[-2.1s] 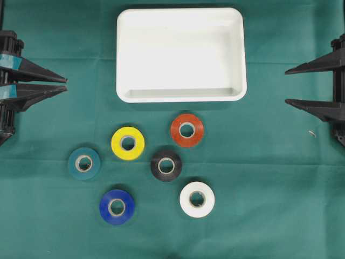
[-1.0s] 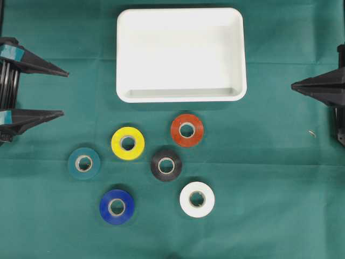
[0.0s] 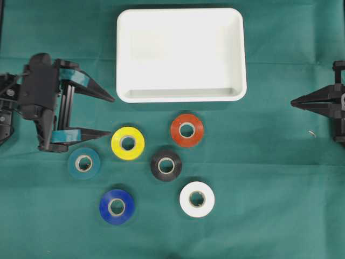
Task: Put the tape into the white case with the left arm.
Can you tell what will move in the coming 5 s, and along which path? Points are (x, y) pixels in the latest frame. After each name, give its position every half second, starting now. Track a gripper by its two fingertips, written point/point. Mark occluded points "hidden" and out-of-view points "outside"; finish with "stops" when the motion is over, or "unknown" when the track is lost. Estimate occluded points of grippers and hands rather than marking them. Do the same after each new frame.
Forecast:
robot's left gripper: (114, 97)/(108, 139) (120, 107)/(114, 148) (119, 113)/(112, 154) (111, 137)/(99, 177) (103, 165)/(86, 204) (104, 171)/(86, 208) (121, 179)/(104, 215) (128, 181)/(113, 216) (130, 181)/(117, 212) (127, 192)/(123, 201) (127, 194)/(123, 203)

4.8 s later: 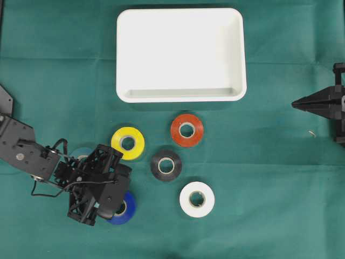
blue tape roll: (118, 207) (123, 199) (135, 173) (149, 122) (146, 73) (142, 47) (144, 42) stops
robot's left gripper: (126, 193)/(123, 201) (124, 194)/(120, 203) (140, 157)/(138, 167) (151, 102)/(152, 111) (144, 55)/(146, 63) (137, 31)/(140, 38) (133, 18)/(142, 38) (133, 15)/(144, 42) (137, 55)/(142, 88) (117, 95)/(115, 130) (101, 103)/(96, 139)

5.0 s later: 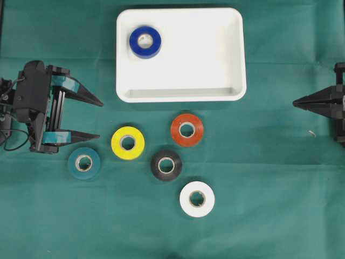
robot's left gripper: (101, 103)/(96, 139) (102, 104)/(97, 139) (115, 108)/(112, 141) (142, 116)/(142, 148) (166, 126)/(167, 158) (182, 134)/(184, 166) (188, 132)/(191, 162) (189, 129)/(192, 158) (189, 137)/(190, 146) stops

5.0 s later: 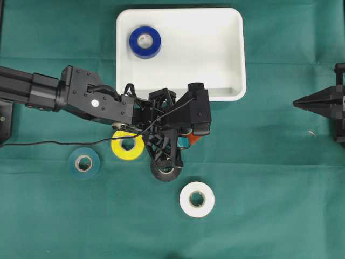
red tape roll: (186, 127) (185, 111) (184, 91) (182, 66) (181, 45) stops
robot's left gripper: (189, 135)/(190, 144) (188, 131)/(189, 141) (188, 84)/(189, 93) (183, 54)/(184, 63) (185, 48)/(187, 57) (182, 37)/(190, 67) (175, 42)/(181, 74) (162, 72)/(163, 107) (135, 83)/(134, 119) (109, 84)/(108, 119) (96, 85)/(95, 120)

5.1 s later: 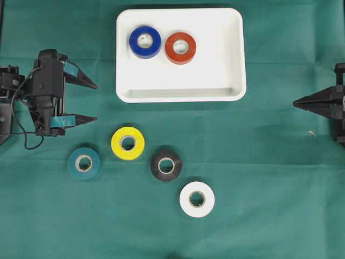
teal tape roll: (84, 163) (84, 163) (84, 163) (84, 163) (84, 163) (87, 163) (90, 163) (92, 163) (93, 161) (103, 135) (125, 100)
robot's left gripper: (96, 86)/(95, 121) (95, 100)/(90, 136) (84, 130)/(72, 164) (86, 132)/(74, 165) (95, 136)/(83, 167) (97, 143)/(90, 163) (95, 149)/(93, 157) (101, 151)/(99, 159) (99, 149)/(97, 158) (108, 120)/(107, 129) (127, 85)/(128, 93)

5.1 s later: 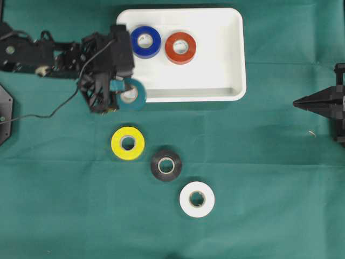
teal tape roll: (129, 94) (144, 65) (147, 67) (147, 70) stops
robot's left gripper: (130, 78)/(131, 86) (143, 51)/(145, 58) (146, 52)/(149, 59) (139, 43)/(149, 73) (136, 42)/(145, 72) (126, 56)/(132, 89) (102, 75)/(104, 110) (79, 85)/(77, 121) (68, 86)/(66, 122) (71, 88)/(68, 125) (98, 105)/(92, 141)

